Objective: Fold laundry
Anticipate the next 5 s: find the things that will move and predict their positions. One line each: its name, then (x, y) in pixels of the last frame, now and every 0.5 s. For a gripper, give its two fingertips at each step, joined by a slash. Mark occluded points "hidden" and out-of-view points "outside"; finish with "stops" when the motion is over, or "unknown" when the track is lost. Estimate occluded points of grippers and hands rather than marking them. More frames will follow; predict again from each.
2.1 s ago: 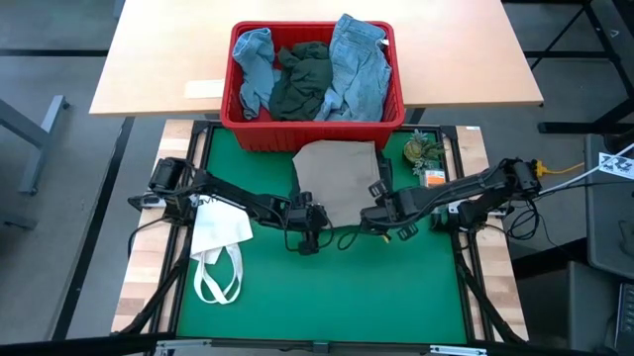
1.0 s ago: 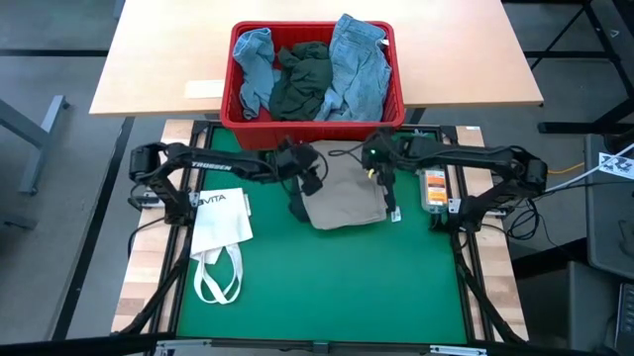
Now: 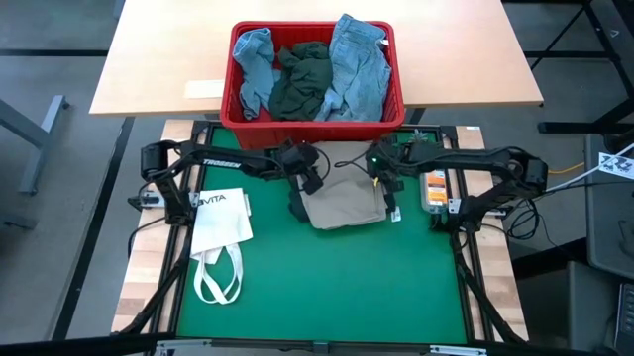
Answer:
left gripper: (300, 166)/(306, 179) (305, 165)/(310, 182) (306, 168)/(313, 184) (297, 165)/(304, 181) (285, 167)/(291, 183) (281, 171)/(286, 186) stops
right gripper: (377, 171)/(379, 184) (372, 165)/(374, 178) (370, 171)/(372, 185) (369, 167)/(371, 181) (363, 142)/(364, 157) (361, 113)/(362, 128) (364, 96)/(365, 112) (371, 89)/(370, 105) (377, 81)/(375, 98) stops

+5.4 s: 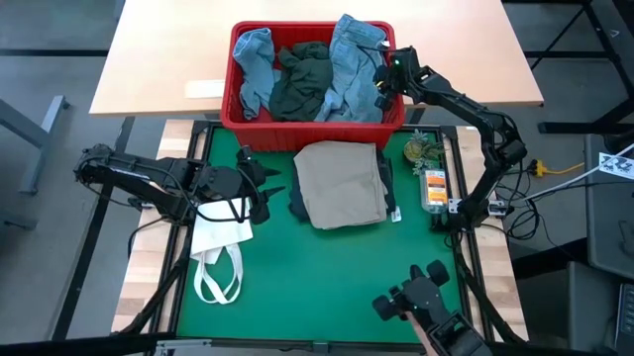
light blue jeans: (341, 73) (340, 74) (340, 74) (330, 74) (321, 74) (313, 76) (305, 79) (303, 82) (303, 83) (303, 90) (303, 98)
dark green garment: (300, 82) (301, 83) (301, 84) (301, 85) (301, 87) (299, 92) (298, 96) (299, 97) (300, 97) (306, 95) (313, 93)
left gripper: (281, 172)/(285, 187) (281, 172)/(285, 187) (281, 172)/(285, 187) (281, 170)/(285, 186) (280, 163)/(285, 179) (279, 133)/(286, 150) (285, 109)/(301, 125) (302, 92)/(317, 106) (314, 91)/(327, 100) (318, 108)/(328, 114) (321, 130)/(326, 134)
right gripper: (379, 82)/(376, 98) (379, 85)/(377, 94) (379, 87)/(378, 91) (362, 61)/(361, 64) (346, 39)/(346, 42) (337, 36)/(337, 39) (328, 48)/(328, 51) (324, 54)/(324, 57) (324, 54)/(324, 57) (325, 52)/(326, 62) (326, 49)/(328, 68)

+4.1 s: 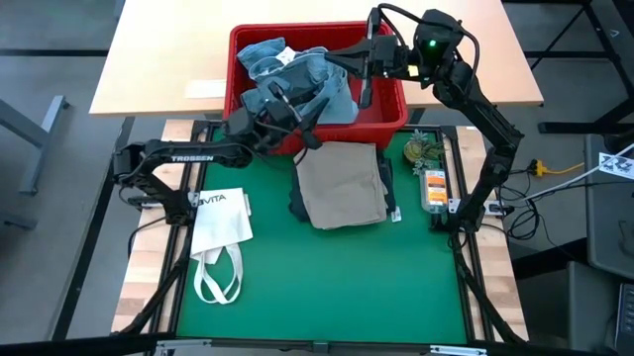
light blue jeans: (303, 83) (303, 91) (303, 100) (300, 113) (293, 134) (286, 154) (284, 164) (284, 171) (284, 175) stops
dark green garment: (300, 97) (307, 95) (315, 93) (319, 93) (318, 96) (317, 99) (314, 101) (310, 101) stops
left gripper: (316, 91)/(329, 99) (319, 113)/(327, 118) (321, 134)/(326, 138) (313, 159)/(314, 161) (287, 187)/(288, 190) (261, 216)/(261, 219) (263, 233)/(263, 236) (273, 248)/(273, 251) (278, 257)/(276, 260) stops
right gripper: (324, 54)/(324, 57) (325, 51)/(326, 63) (326, 48)/(328, 69) (331, 51)/(334, 75) (341, 61)/(345, 83) (351, 72)/(356, 91) (336, 89)/(341, 107) (315, 107)/(321, 124) (303, 118)/(310, 133) (304, 124)/(312, 138) (309, 131)/(314, 139)

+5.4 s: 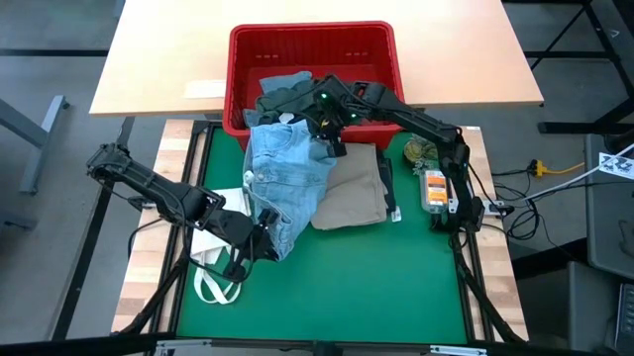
light blue jeans: (286, 179) (293, 178) (295, 180) (296, 181) (299, 182) stops
right gripper: (313, 134)/(316, 138) (321, 138)/(323, 142) (324, 158)/(326, 162) (320, 180)/(322, 184) (321, 207)/(323, 211) (324, 216)/(328, 222) (331, 198)/(337, 209) (335, 185)/(343, 200) (330, 185)/(337, 200) (326, 187)/(333, 201) (323, 192)/(329, 205)

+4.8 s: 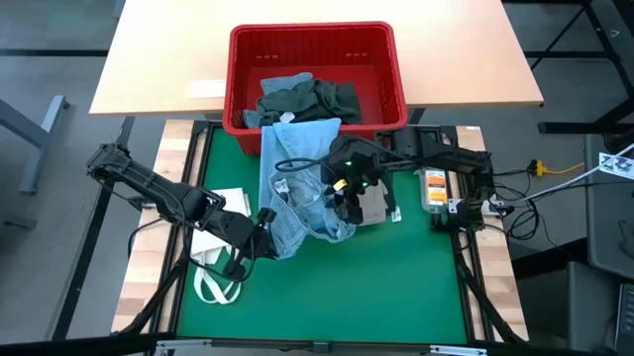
light blue jeans: (302, 185) (302, 185) (301, 185) (303, 184) (319, 186) (334, 191) (350, 205) (353, 218) stops
left gripper: (277, 255)/(276, 258) (277, 255)/(276, 258) (277, 254)/(276, 257) (283, 249)/(282, 252) (310, 258)/(309, 261) (335, 268)/(334, 271) (351, 285)/(350, 288) (353, 285)/(350, 292) (330, 255)/(327, 263) (307, 225)/(305, 235) (288, 195)/(287, 208)
right gripper: (324, 192)/(330, 206) (322, 194)/(326, 205) (317, 200)/(319, 204) (324, 197)/(326, 201) (361, 190)/(362, 194) (397, 190)/(398, 194) (429, 217)/(431, 221) (439, 234)/(442, 240) (429, 235)/(433, 245) (419, 236)/(424, 249) (409, 238)/(416, 254)

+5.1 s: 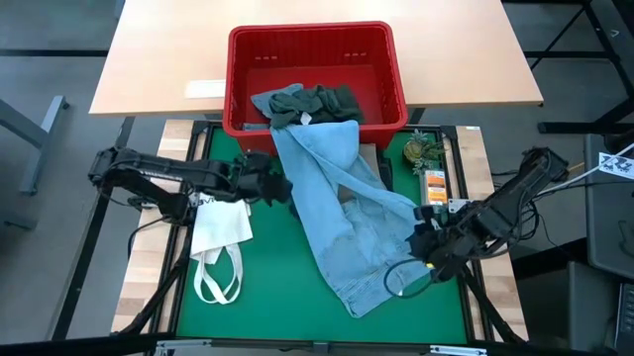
left gripper: (287, 190)/(286, 203) (277, 161)/(280, 174) (279, 150)/(285, 163) (280, 154)/(284, 162) (280, 156)/(282, 160) (277, 158)/(279, 162) (269, 167)/(271, 171) (256, 186)/(257, 190) (240, 213)/(239, 217) (236, 218)/(234, 226) (242, 213)/(237, 227)
right gripper: (407, 239)/(414, 255) (401, 248)/(409, 265) (400, 249)/(408, 266) (383, 268)/(392, 285) (368, 285)/(378, 301) (367, 291)/(375, 303) (374, 300)/(379, 306) (387, 307)/(390, 311) (404, 314)/(407, 318) (410, 316)/(413, 320) (410, 316)/(413, 320)

